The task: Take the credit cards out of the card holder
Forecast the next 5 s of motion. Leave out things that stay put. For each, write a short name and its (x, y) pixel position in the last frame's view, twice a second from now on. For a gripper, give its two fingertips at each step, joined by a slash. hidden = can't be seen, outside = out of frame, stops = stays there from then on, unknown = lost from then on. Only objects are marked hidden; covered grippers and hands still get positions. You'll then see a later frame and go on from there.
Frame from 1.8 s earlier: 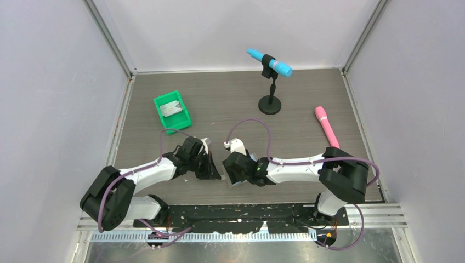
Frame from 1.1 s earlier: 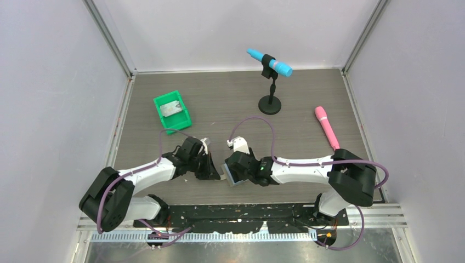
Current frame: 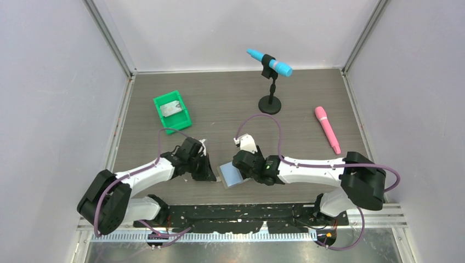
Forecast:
silver credit card with black stripe: hidden (244, 169) (244, 169) (244, 169) (244, 169) (244, 169) (243, 169) (240, 169) (235, 168) (232, 165) (231, 163)
robot's left gripper: (215, 179)/(215, 179) (212, 173)/(216, 172) (226, 167)/(230, 166) (237, 163)/(241, 162) (234, 168)/(238, 167) (237, 168)/(240, 167) (238, 168)/(238, 168) (235, 167)/(235, 167) (230, 165)/(231, 165) (225, 163)/(225, 163) (226, 162)/(226, 161)
robot's right gripper: (244, 168)/(256, 162) (247, 165)/(255, 162) (245, 162)/(251, 160) (245, 165)/(250, 164) (246, 166)/(250, 165) (246, 166)/(250, 165) (246, 166)/(250, 165) (246, 166)/(250, 165) (249, 165)/(254, 164) (245, 170)/(251, 163) (238, 180)/(242, 166)

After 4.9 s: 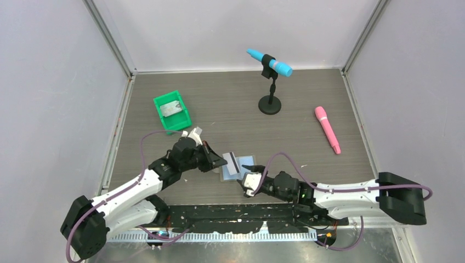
silver credit card with black stripe: (231, 163) (231, 162) (232, 163) (232, 163) (231, 167) (230, 171) (230, 168) (230, 158) (230, 152) (232, 162) (234, 177)
robot's left gripper: (226, 161)/(226, 161) (226, 160)/(226, 160) (221, 159)/(224, 158) (210, 154)/(215, 154) (221, 154)/(225, 158) (227, 165)/(229, 173) (231, 171)/(231, 172) (232, 153)/(233, 154) (234, 145)/(234, 146) (230, 145)/(233, 151) (218, 150)/(224, 160)
robot's right gripper: (238, 178)/(242, 165) (236, 174)/(239, 166) (239, 167)/(239, 167) (242, 163)/(242, 163) (240, 170)/(240, 170) (235, 173)/(235, 173) (234, 175)/(235, 169) (235, 172)/(239, 159) (231, 168)/(232, 158) (233, 162)/(233, 162) (240, 183)/(240, 183)

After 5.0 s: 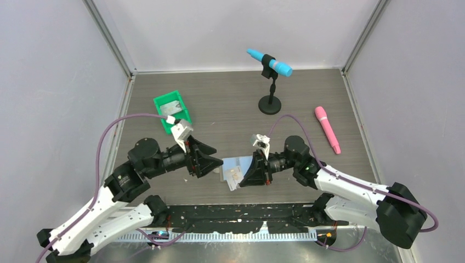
silver credit card with black stripe: (234, 177) (233, 181) (230, 180) (214, 148) (183, 119) (176, 111) (173, 106) (171, 104) (171, 106) stops
robot's left gripper: (218, 151)/(224, 160) (229, 170)/(232, 174) (231, 173)/(231, 174) (210, 141)/(210, 141) (178, 115)/(178, 115) (159, 102)/(159, 102) (164, 98)/(164, 98) (166, 99)/(166, 99) (167, 100)/(168, 99) (163, 99)/(166, 96) (165, 103)/(166, 103)
robot's right gripper: (240, 184)/(240, 183) (239, 190)/(239, 190) (237, 189)/(236, 184) (236, 174)/(242, 159) (243, 160)/(255, 145) (242, 157)/(255, 144) (241, 156)/(254, 144) (239, 155)/(253, 143) stops

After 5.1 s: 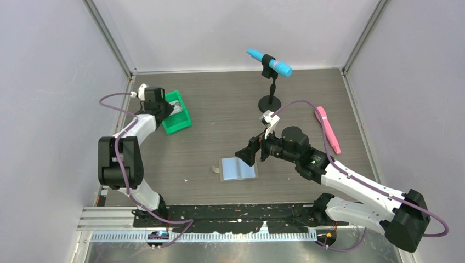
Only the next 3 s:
robot's left gripper: (170, 108)/(171, 108) (174, 119)/(174, 119) (174, 113)/(174, 113) (173, 111)/(173, 111) (173, 101)/(173, 101) (191, 120)/(198, 118) (194, 139)/(210, 140)
robot's right gripper: (236, 153)/(249, 141) (236, 153)/(249, 141) (237, 151)/(250, 140) (238, 151)/(251, 139) (245, 153)/(259, 141) (264, 140)/(282, 135) (272, 140)/(292, 138)

